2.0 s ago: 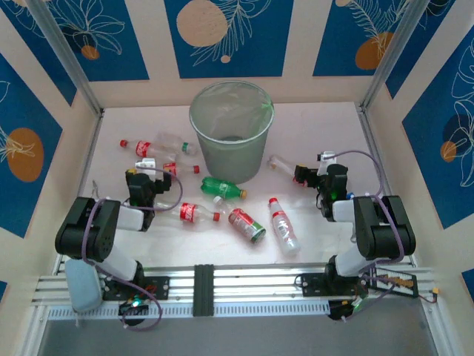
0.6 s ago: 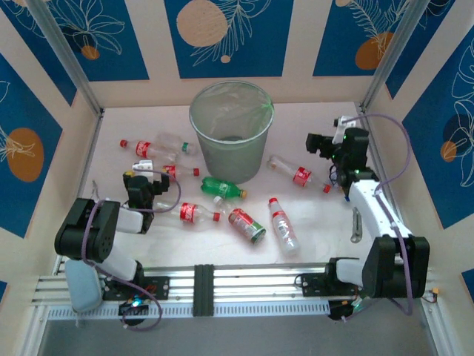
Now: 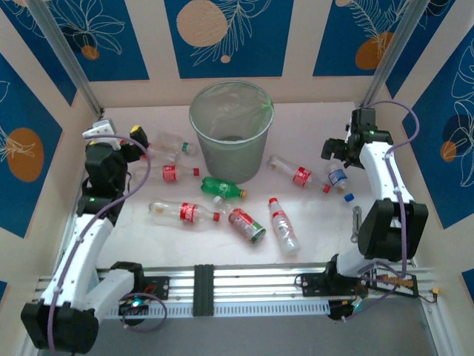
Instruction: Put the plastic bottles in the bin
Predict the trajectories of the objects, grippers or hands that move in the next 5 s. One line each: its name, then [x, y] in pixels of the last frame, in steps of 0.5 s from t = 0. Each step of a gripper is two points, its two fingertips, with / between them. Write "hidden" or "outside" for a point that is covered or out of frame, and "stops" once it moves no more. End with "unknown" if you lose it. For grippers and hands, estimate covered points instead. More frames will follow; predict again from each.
clear bottle with blue cap: [338, 178] [338, 178] [336, 179] [335, 177] [340, 158] [302, 118] [238, 100] [232, 119] hidden [233, 147] [233, 148]
robot's left gripper: [101, 140]/[131, 129] [143, 146]/[164, 132] [176, 129]/[194, 118] [194, 127]/[207, 121] stops
robot's right gripper: [335, 153]/[362, 161] [333, 168]/[356, 174] [329, 173]/[350, 179] [331, 176]/[345, 180] [338, 159]/[351, 162] [301, 103]/[315, 105] [223, 90]/[235, 89] [223, 117]/[233, 116] [218, 132]/[234, 130] [217, 126]/[235, 123] [233, 101]/[254, 96]

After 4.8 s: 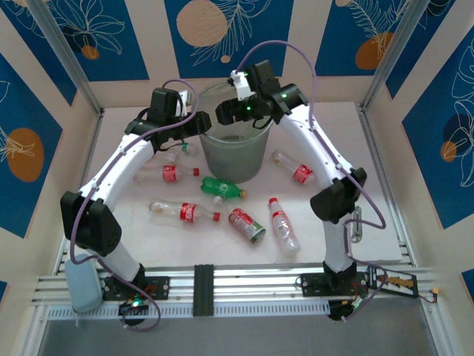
white-label bottle with red cap: [284, 228] [284, 228] [284, 228] [284, 228] [285, 227] [289, 222] [305, 156] [260, 92] [238, 101] [225, 128] [227, 138]
robot's right gripper: [223, 111]/[243, 107] [260, 118]/[282, 114] [290, 180]/[312, 182] [281, 223]/[302, 225] [278, 226]/[297, 228] [283, 223]/[297, 224] [301, 153]/[315, 157] [253, 78]/[267, 79] [225, 105]/[238, 104] [221, 135]/[234, 133] [219, 142]/[237, 139]

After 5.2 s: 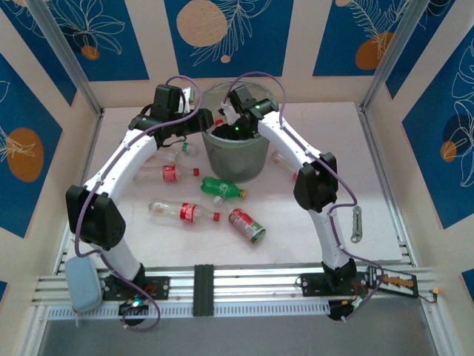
white-label bottle with red cap: [228, 141] [234, 148] [236, 148] [236, 148] [236, 148] [236, 148] [236, 148] [236, 148] [236, 148] [239, 149] [243, 151]
clear cola bottle with red label: [298, 171] [298, 171] [298, 171] [297, 172] [296, 172] [296, 171] [298, 169] [301, 158] [303, 113] [270, 85] [237, 104]
robot's right gripper: [218, 141]/[238, 136] [222, 129]/[245, 122] [244, 102]/[271, 96] [309, 143]/[336, 148] [292, 166]/[317, 168] [288, 174]/[309, 175] [291, 174]/[307, 175] [298, 166]/[313, 168] [308, 114]/[323, 119] [260, 78]/[274, 80] [230, 104]/[243, 104]

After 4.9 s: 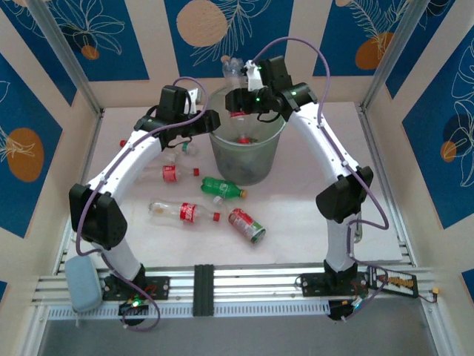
clear cola bottle with red label: [237, 99] [239, 122] [237, 138] [238, 143] stops
robot's right gripper: [231, 98]/[245, 99] [231, 123]/[244, 124] [228, 135]/[248, 135] [230, 131]/[246, 130] [226, 137]/[242, 137] [238, 116]/[264, 114] [264, 163]/[291, 156] [250, 230]/[274, 217] [235, 227]/[257, 217] [234, 224]/[252, 216] [235, 224]/[250, 217]

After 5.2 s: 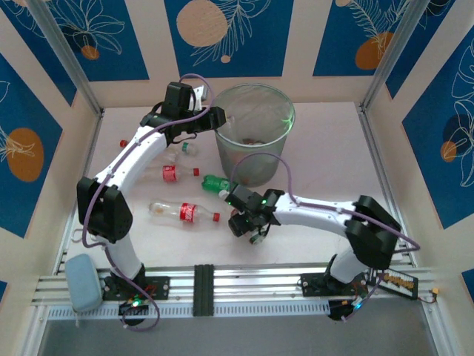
bottle with red and green label: [242, 218] [254, 202] [263, 132] [250, 98] [244, 120] [251, 139] stops
robot's left gripper: [212, 121]/[224, 118] [212, 121]/[223, 117] [212, 121]/[223, 117] [212, 121]/[224, 117] [212, 121]/[224, 117] [212, 121]/[224, 117] [212, 121]/[224, 117] [208, 120]/[228, 115] [181, 114]/[208, 111] [147, 172]/[172, 162] [145, 204]/[168, 188]
robot's right gripper: [238, 221]/[253, 214] [248, 206]/[263, 196] [256, 139]/[272, 133] [242, 98]/[258, 96] [238, 123]/[253, 121] [239, 119]/[260, 116] [240, 125]/[255, 123] [239, 111]/[259, 109] [232, 116]/[255, 108] [201, 185]/[217, 166] [204, 194]/[219, 175]

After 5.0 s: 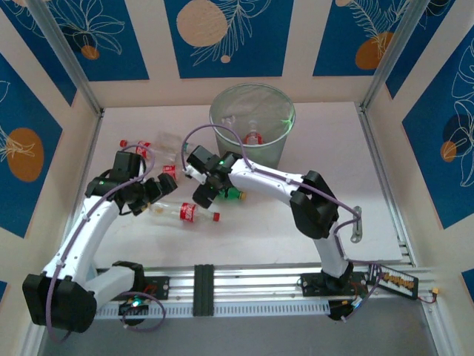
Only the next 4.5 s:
green bottle with yellow cap: [222, 189] [222, 189] [221, 192] [220, 192] [218, 190] [218, 193] [218, 194] [222, 173] [227, 147] [232, 121]
robot's left gripper: [145, 204]/[168, 188] [149, 215]/[169, 196] [152, 216]/[169, 196] [153, 217]/[170, 196] [154, 216]/[170, 196] stops
robot's right gripper: [204, 194]/[219, 175] [207, 193]/[221, 175] [208, 195]/[220, 179] [202, 184]/[212, 171] [198, 185]/[211, 167] [201, 192]/[212, 176] [203, 194]/[212, 180] [192, 174]/[202, 160] [199, 114]/[215, 102] [223, 91]/[238, 87]

